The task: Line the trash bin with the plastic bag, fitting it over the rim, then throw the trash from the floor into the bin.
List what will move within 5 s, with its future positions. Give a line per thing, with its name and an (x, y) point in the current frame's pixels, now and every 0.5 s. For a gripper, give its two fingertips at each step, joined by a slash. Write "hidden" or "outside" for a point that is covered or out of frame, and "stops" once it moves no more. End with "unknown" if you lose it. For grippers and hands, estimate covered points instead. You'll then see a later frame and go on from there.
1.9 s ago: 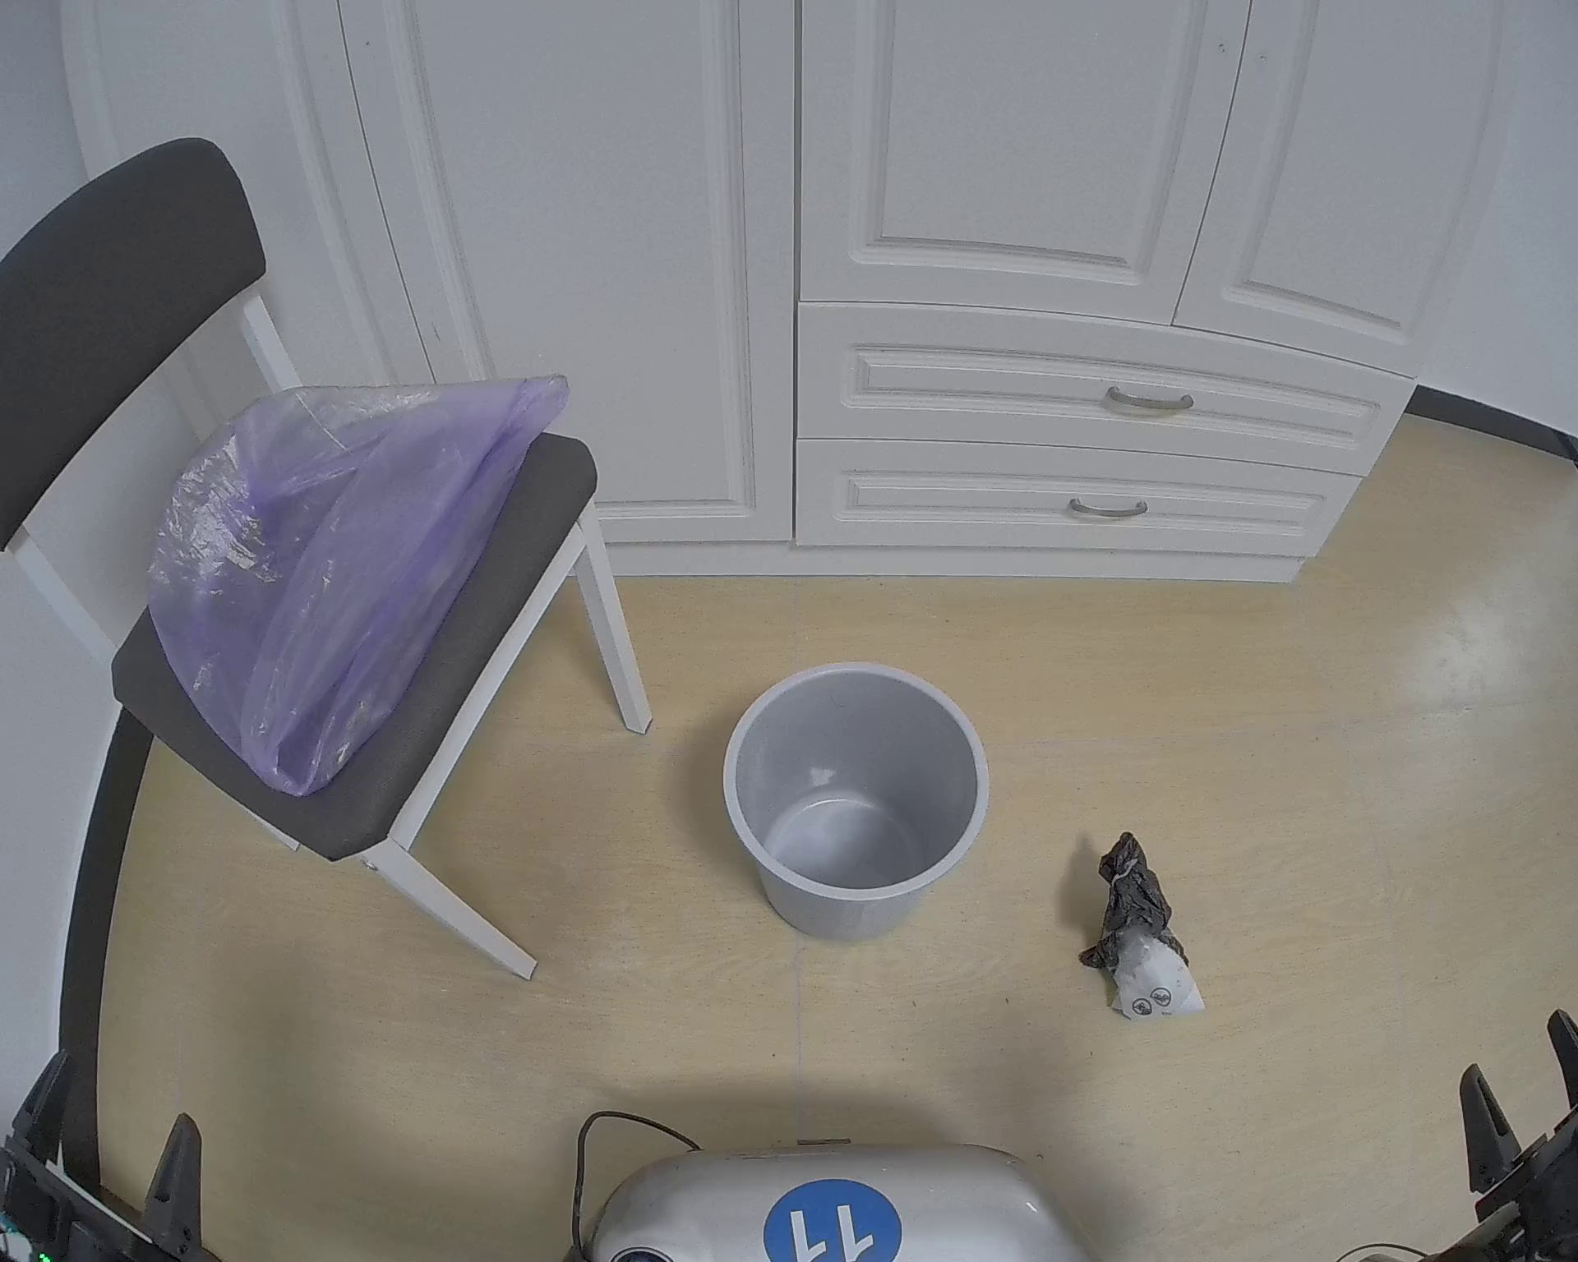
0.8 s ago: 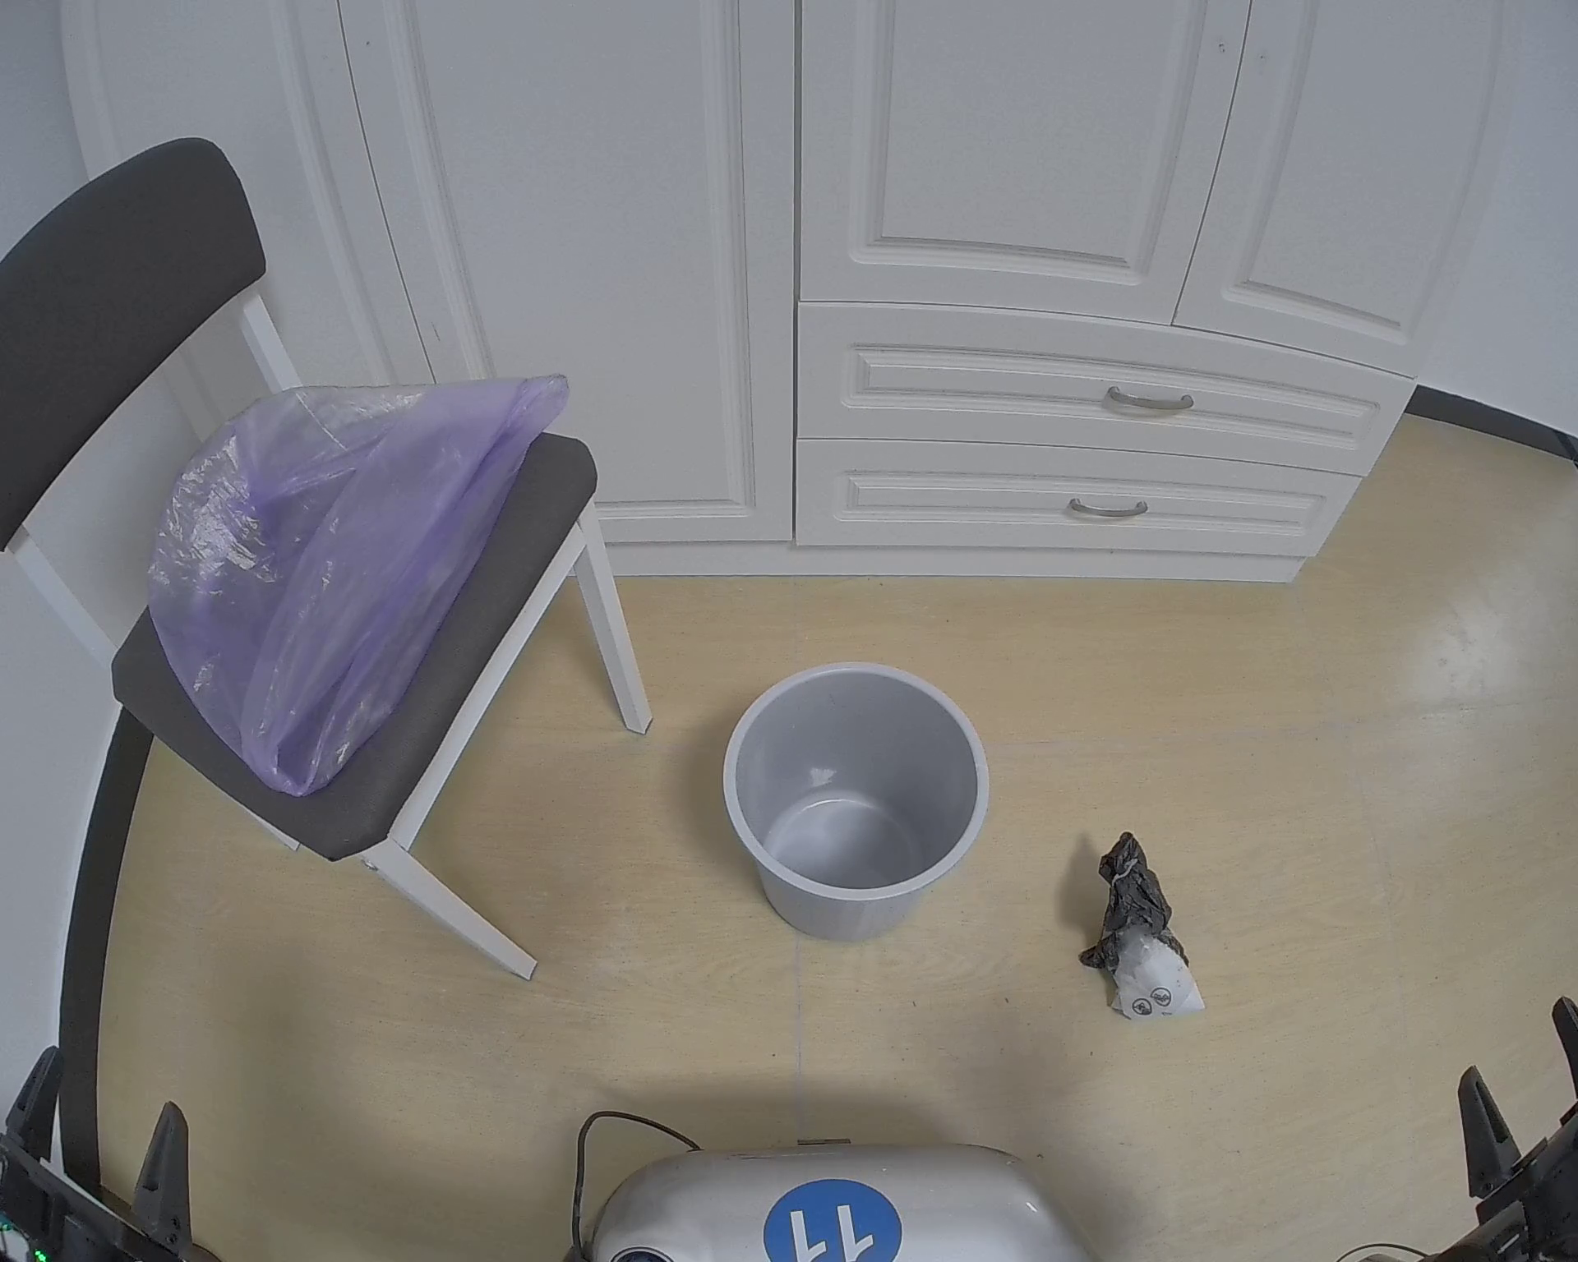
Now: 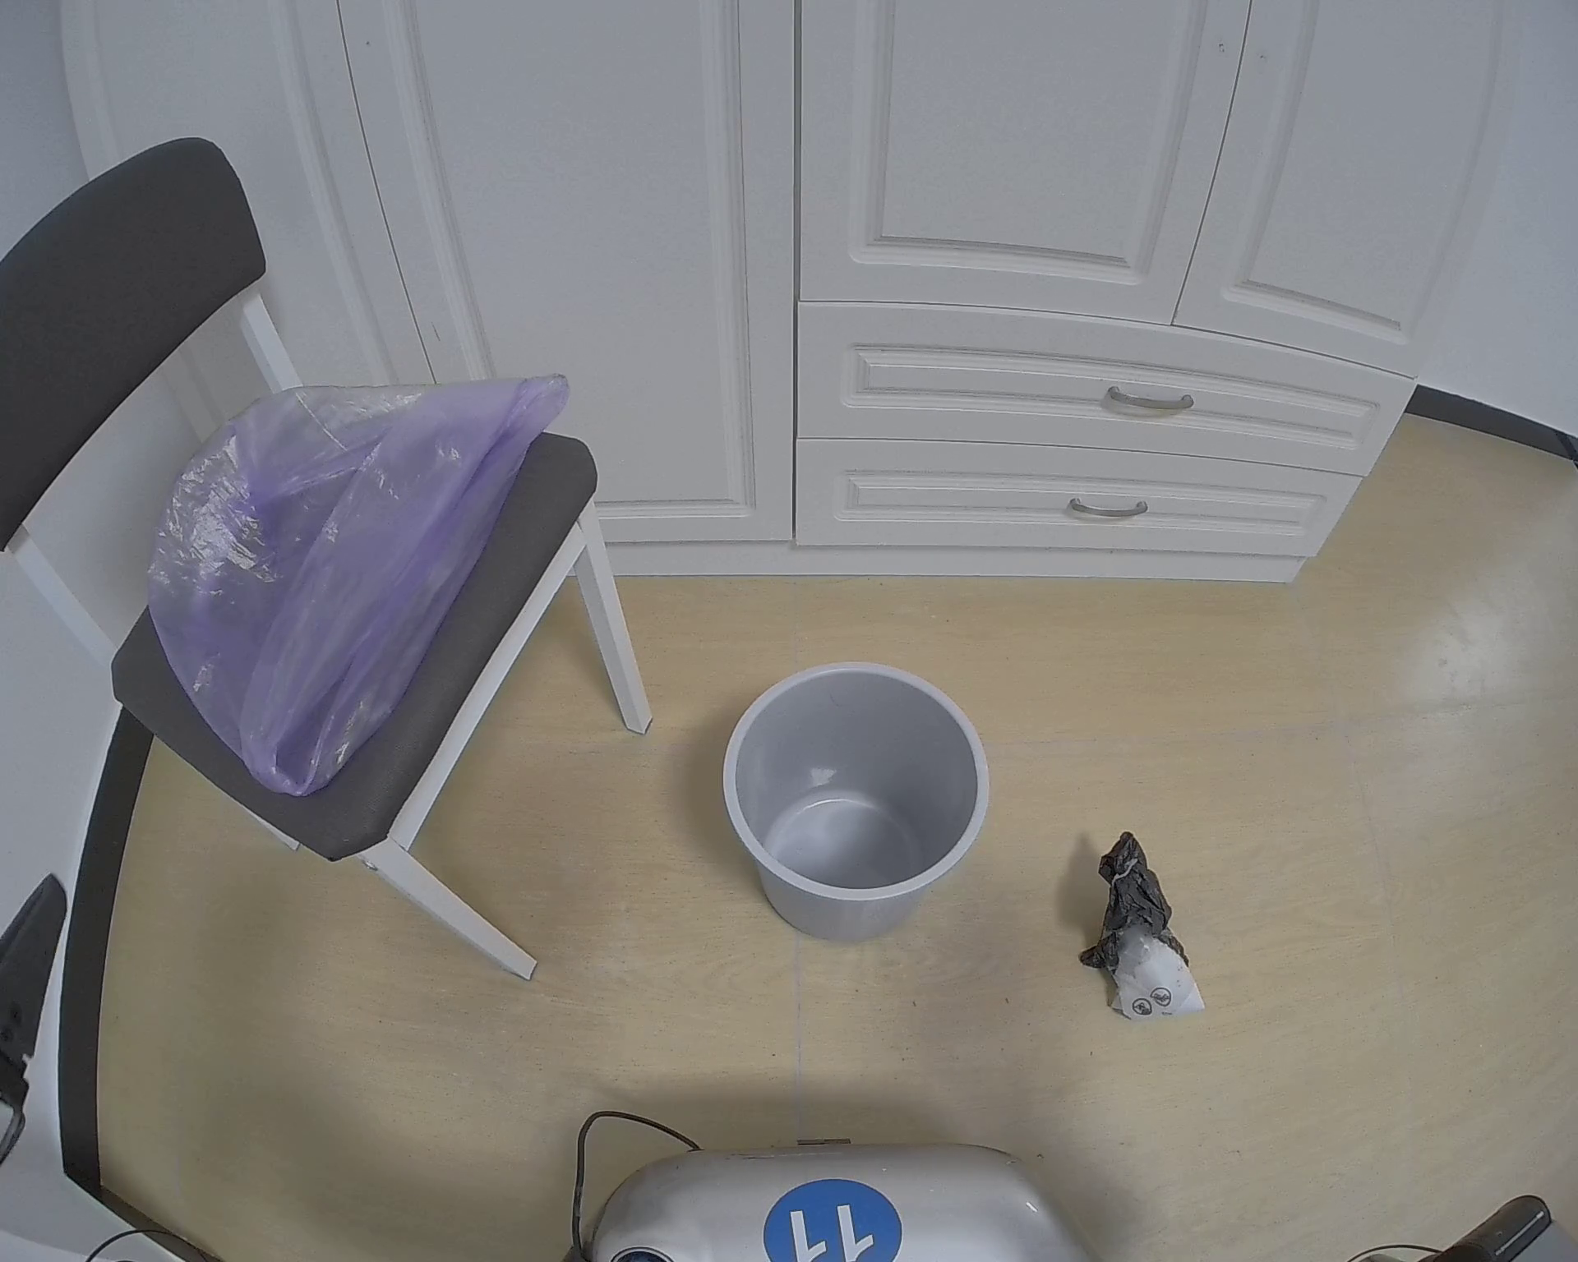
robot's left gripper: outside/(55, 885) (120, 749)/(249, 769) (185, 723)/(313, 748) (162, 694)/(288, 712) (175, 680)/(303, 700) (174, 684)/(300, 716) (161, 642)/(286, 672) (171, 656)/(295, 689) (171, 672)/(293, 706) (215, 688)/(248, 698) (222, 712)/(229, 714)
robot's right gripper: outside (1522, 655)/outside (1491, 629)/(1556, 670) (1495, 622)/(1555, 668) (1495, 616)/(1555, 661) (1494, 618)/(1554, 662) (1486, 635)/(1545, 675) stops

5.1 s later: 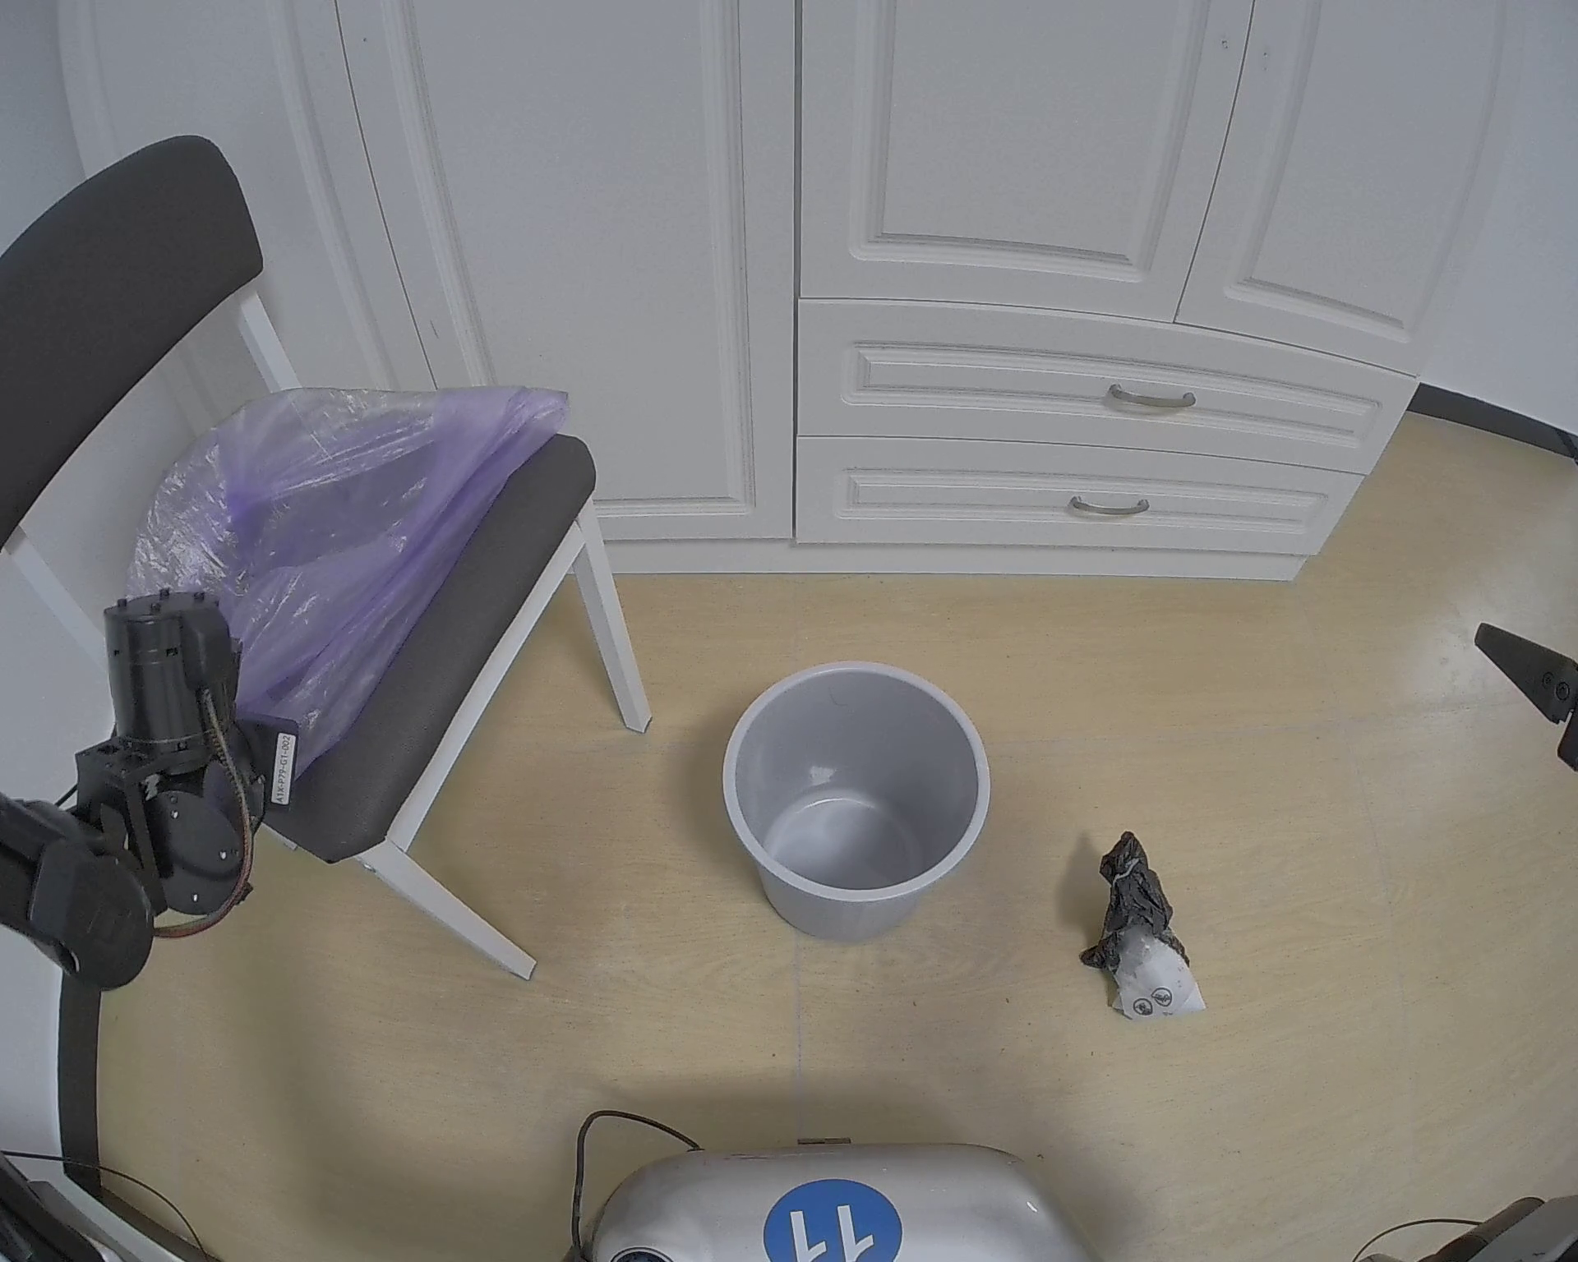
purple plastic bag: (323, 562) (320, 592) (340, 589) (372, 587) (454, 619) (550, 725) (602, 833) (562, 858) (518, 828) (515, 833) (511, 842)
robot's left gripper: (218, 709)/(225, 711) (209, 700)/(216, 700) (232, 666)/(239, 666) (271, 606)/(279, 606) (296, 568)/(304, 569) (300, 612)/(308, 616) (283, 608)/(289, 612) (279, 585)/(284, 589) (264, 583)/(268, 588) (263, 603)/(267, 609) (228, 545)/(229, 549)
robot's right gripper: (1482, 637)/(1541, 673) (1464, 687)/(1533, 700) (1396, 801)/(1477, 792) (1316, 787)/(1404, 738) (1128, 740)/(1246, 707) (1037, 878)/(1165, 831) (999, 863)/(1135, 842) (968, 967)/(1104, 921) (865, 923)/(1000, 888) (851, 865)/(982, 850) (814, 876)/(927, 885)

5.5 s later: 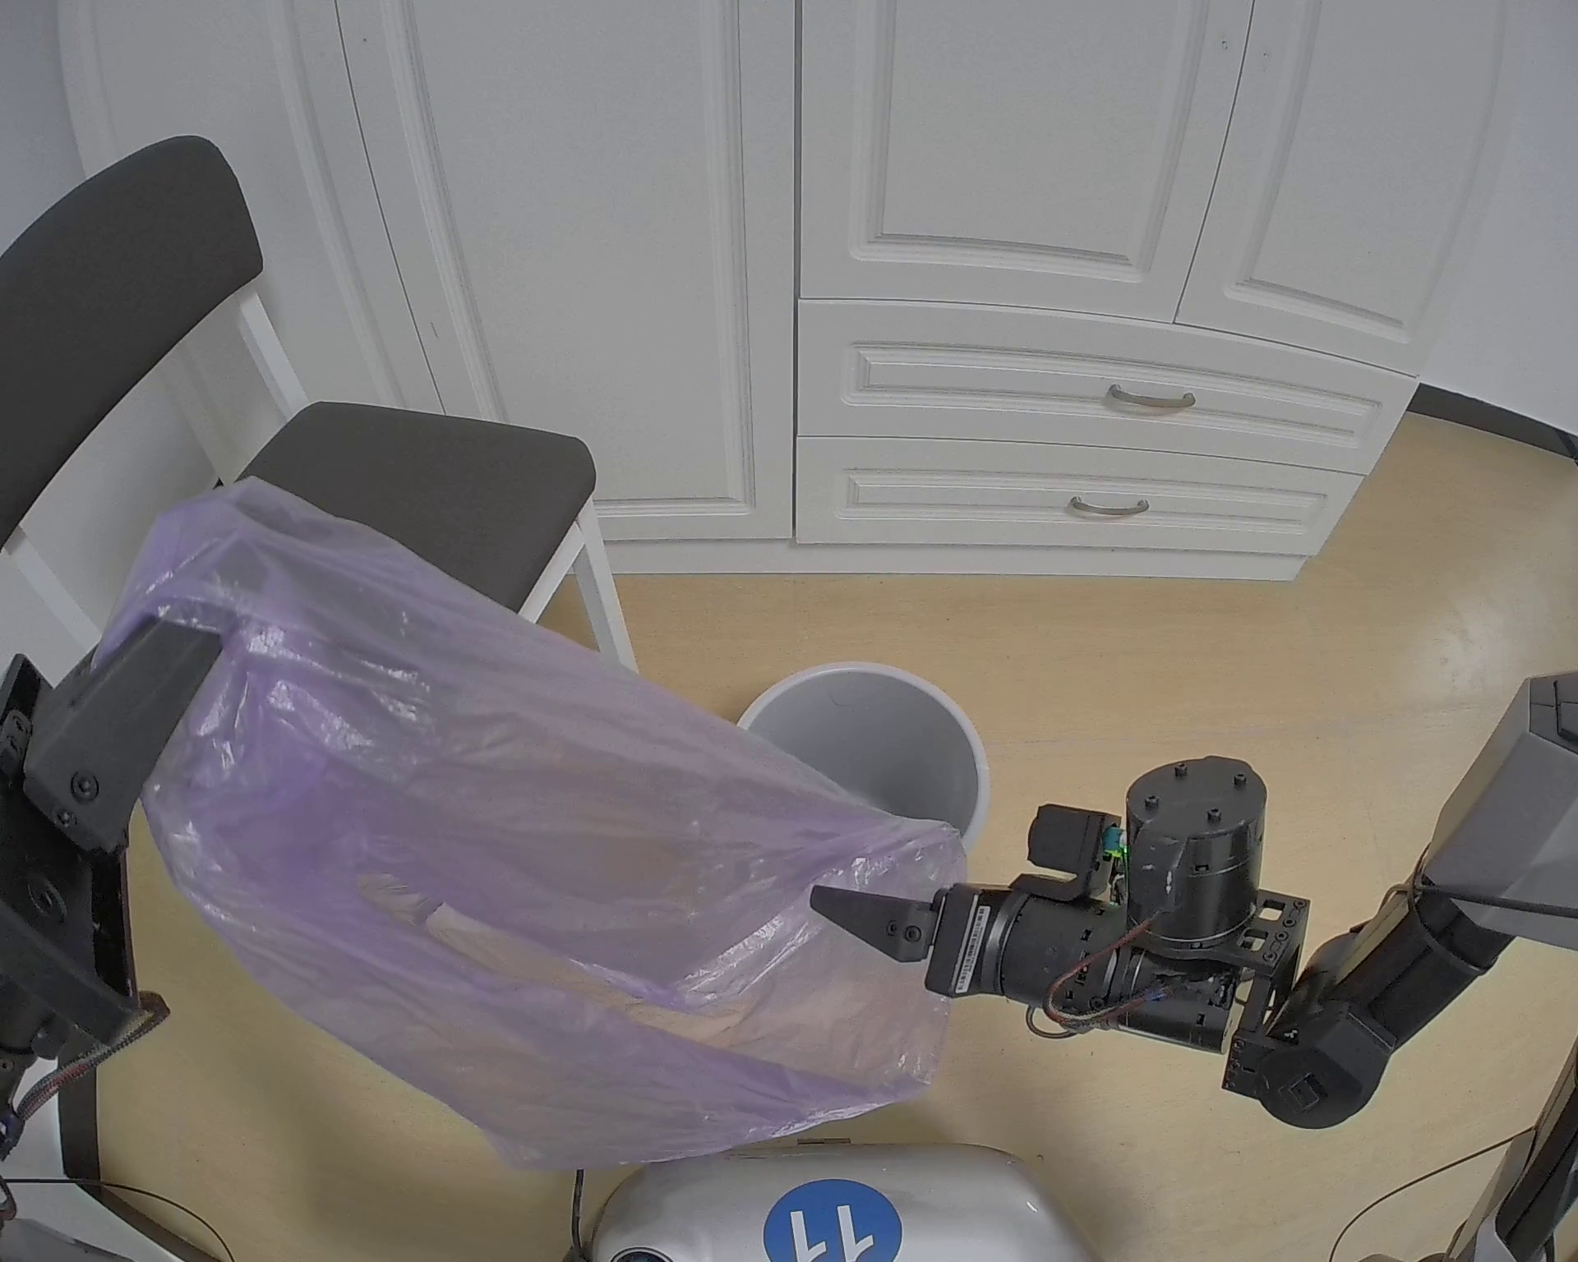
purple plastic bag: (508, 850) (518, 859) (542, 878) (559, 890) (570, 899) (594, 902) (784, 848) (888, 818) (861, 815) (845, 813) (843, 820)
robot's left gripper: (236, 558)/(238, 563) (251, 569)/(253, 575) (293, 612)/(296, 620) (313, 637)/(316, 645) (317, 648)/(320, 657) (342, 697)/(346, 708) (509, 823)/(517, 831) (515, 833)/(524, 837) (470, 779)/(479, 780) (457, 685)/(465, 686) (463, 723)/(471, 724)
robot's right gripper: (819, 900)/(922, 904) (829, 955)/(933, 936) (839, 985)/(948, 945) (838, 991)/(947, 948) (891, 969)/(948, 943) (946, 917)/(951, 915) (1094, 741)/(1099, 740) (1131, 633)/(1137, 634) (1181, 683)/(1188, 682) (1216, 795)/(1222, 790) (1252, 821)/(1258, 817)

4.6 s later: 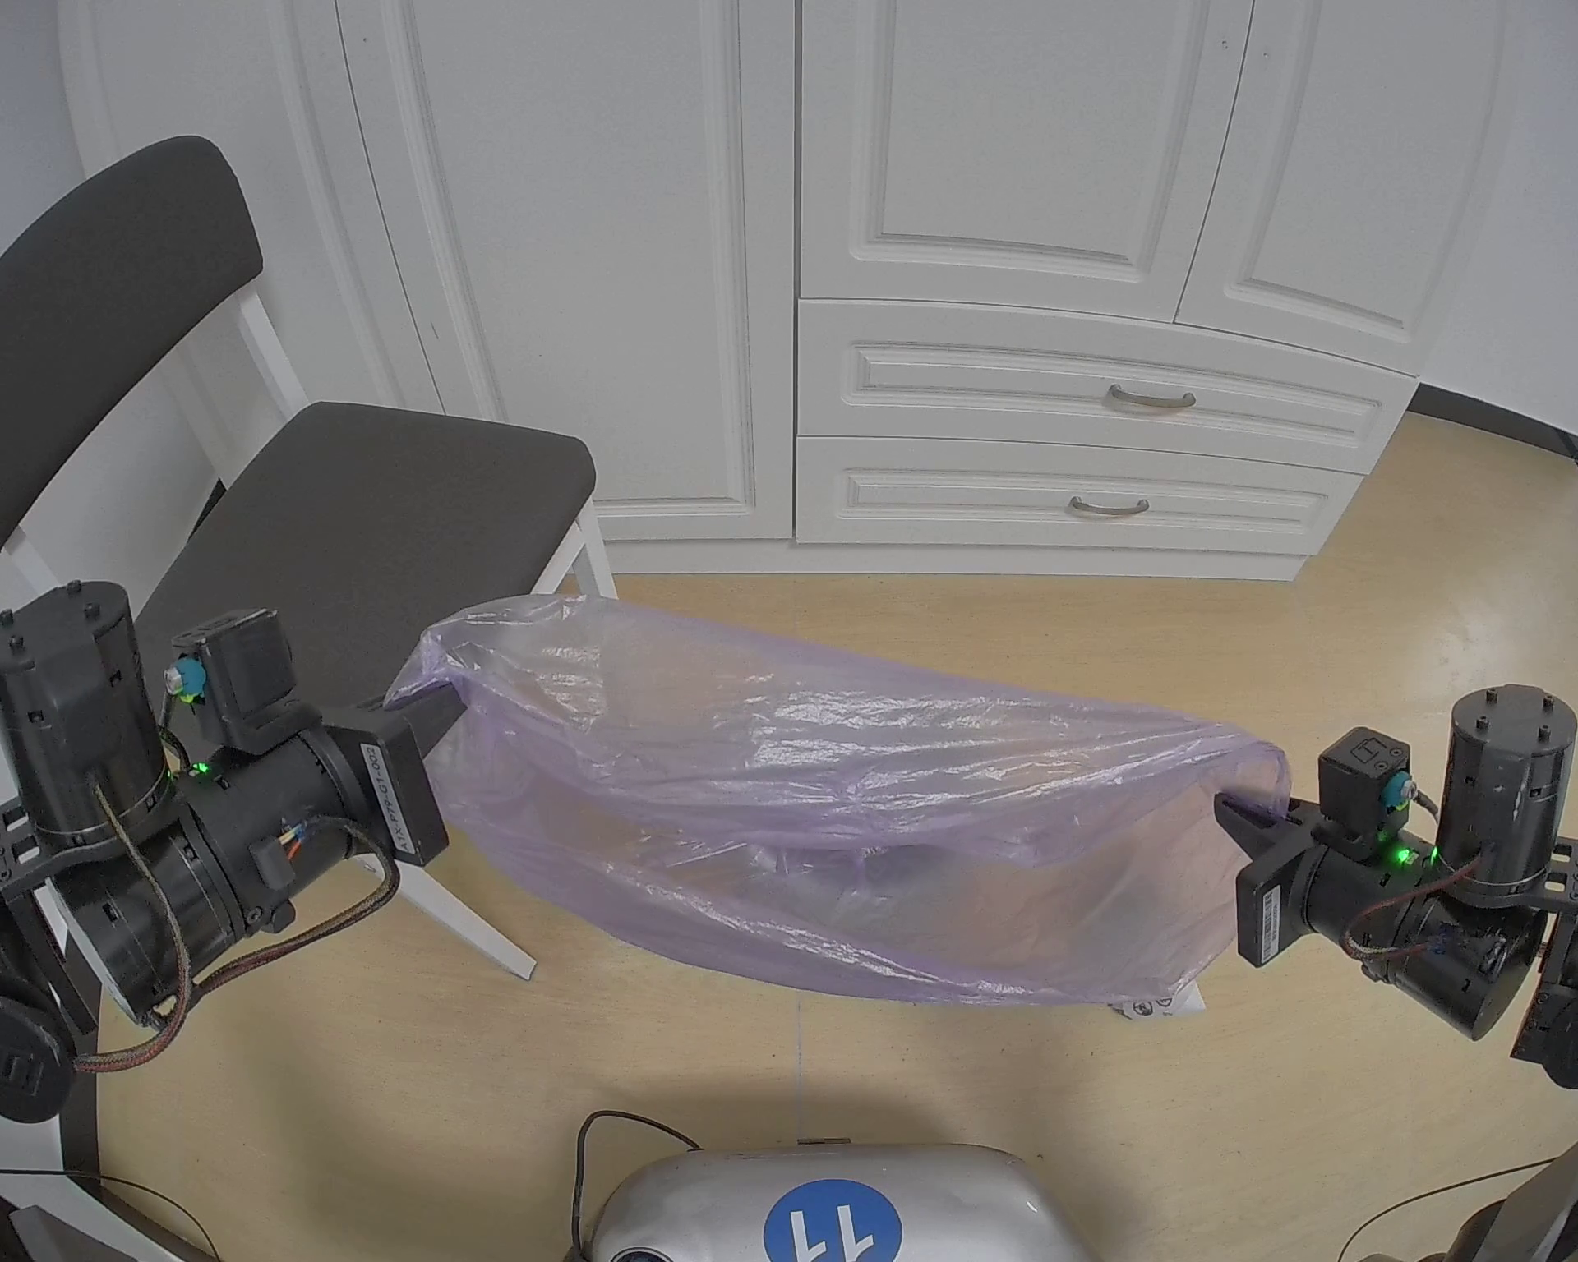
purple plastic bag: (843, 813) (843, 822) (864, 825) (889, 827) (904, 814) (903, 779) (901, 743) (902, 737) (901, 779) (906, 787) (876, 790)
robot's left gripper: (456, 687)/(464, 688) (461, 730)/(468, 731) (462, 753)/(470, 754) (510, 765)/(518, 769) (603, 717)/(611, 720) (752, 676)/(760, 678) (786, 646)/(794, 647) (797, 675)/(804, 675) (804, 698)/(811, 697) (796, 663)/(801, 659) (774, 661)/(779, 656)
robot's right gripper: (1222, 805)/(1228, 801) (1256, 821)/(1262, 817) (1273, 811)/(1279, 807) (1251, 781)/(1257, 776) (1216, 707)/(1223, 704) (1089, 581)/(1096, 580) (1003, 596)/(1011, 595) (999, 627)/(1006, 626) (989, 719)/(995, 719) (1003, 677)/(1009, 678) (961, 714)/(967, 716)

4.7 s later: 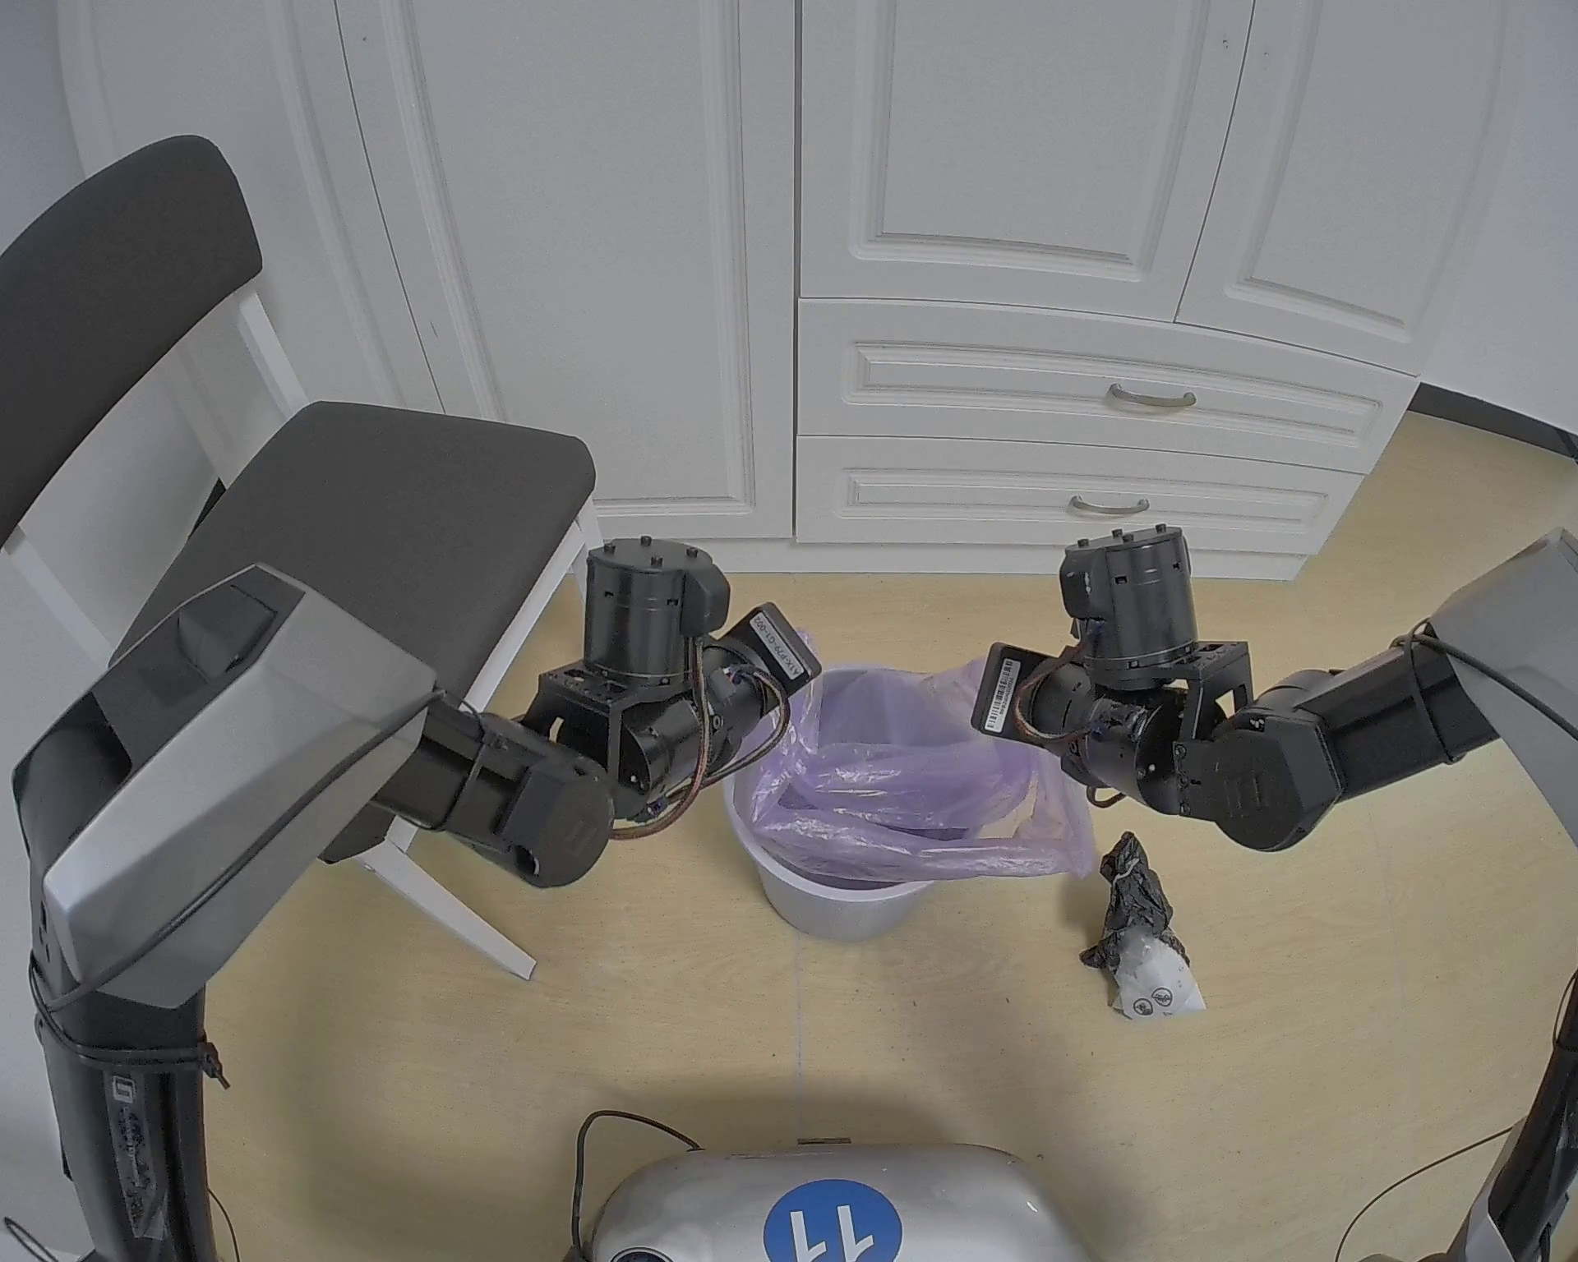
purple plastic bag: (902, 784) (858, 794) (839, 790) (859, 796) (890, 789) (893, 767) (878, 776) (858, 771) (865, 781) (882, 787) (893, 793)
robot's left gripper: (788, 655)/(794, 651) (767, 669)/(771, 664) (737, 653)/(741, 648) (766, 669)/(771, 665) (832, 668)/(836, 664) (814, 642)/(818, 638) (811, 665)/(815, 661) (821, 634)/(826, 632) (829, 678)/(834, 676) (763, 704)/(768, 702) (684, 685)/(690, 684)
robot's right gripper: (1008, 686)/(1015, 687) (900, 715)/(906, 718) (851, 727)/(855, 730) (901, 749)/(905, 752) (996, 714)/(1000, 717) (991, 657)/(995, 659) (954, 687)/(958, 689) (920, 694)/(925, 695) (934, 706)/(938, 708) (1016, 721)/(1021, 721) (1124, 741)/(1130, 740)

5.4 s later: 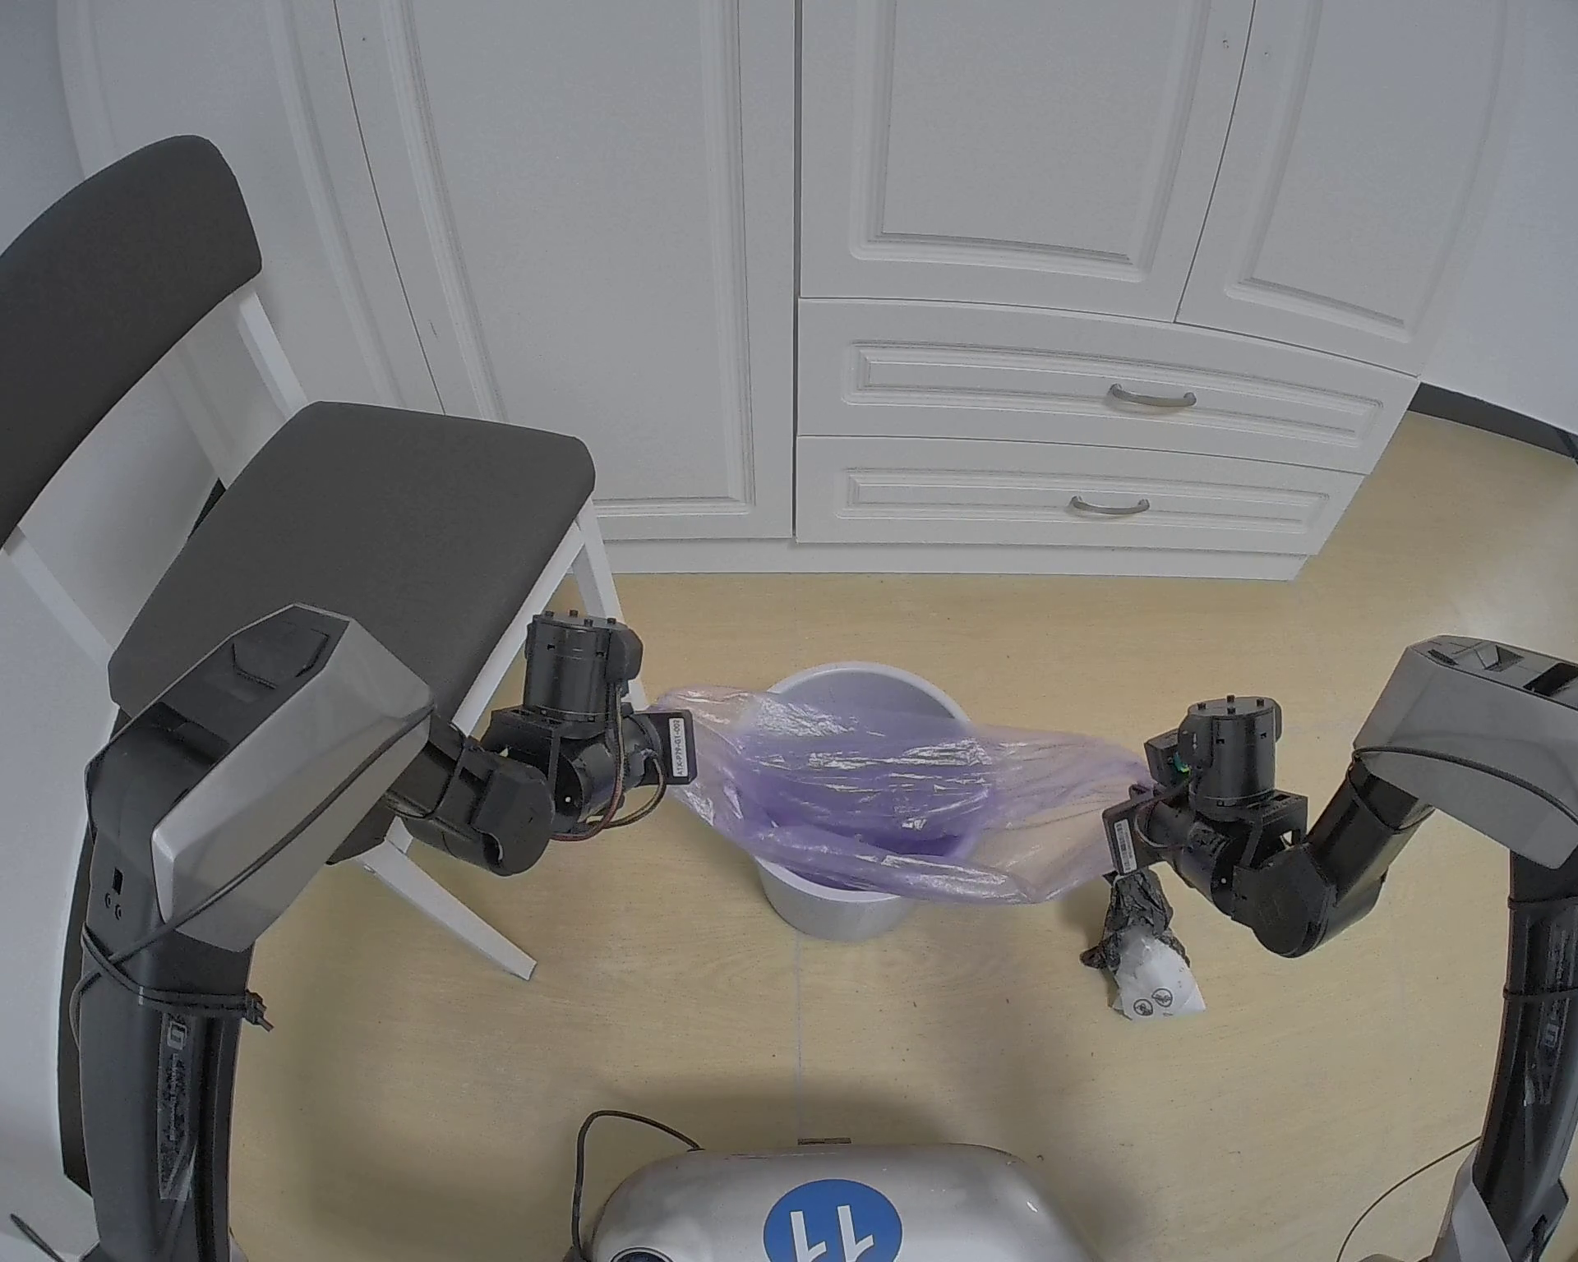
purple plastic bag: (885, 799) (889, 817) (893, 841) (893, 845) (894, 845) (895, 845) (895, 847) (895, 850) (895, 850) (893, 838) (890, 818)
robot's left gripper: (656, 727)/(663, 727) (627, 753)/(633, 753) (643, 796)/(649, 797) (671, 808)/(677, 808) (673, 780)/(679, 781) (674, 756)/(680, 757) (667, 757)/(673, 757) (610, 767)/(715, 766) (600, 769)/(707, 767) (596, 754)/(703, 751) (587, 729)/(695, 723)
robot's right gripper: (1137, 792)/(1142, 790) (1159, 833)/(1164, 830) (1129, 873)/(1133, 870) (1113, 885)/(1118, 882) (1070, 916)/(1139, 867) (1030, 855)/(1108, 786) (942, 848)/(1038, 788) (831, 841)/(919, 751) (824, 835)/(902, 748) (867, 788)/(871, 784) (869, 626)/(874, 622)

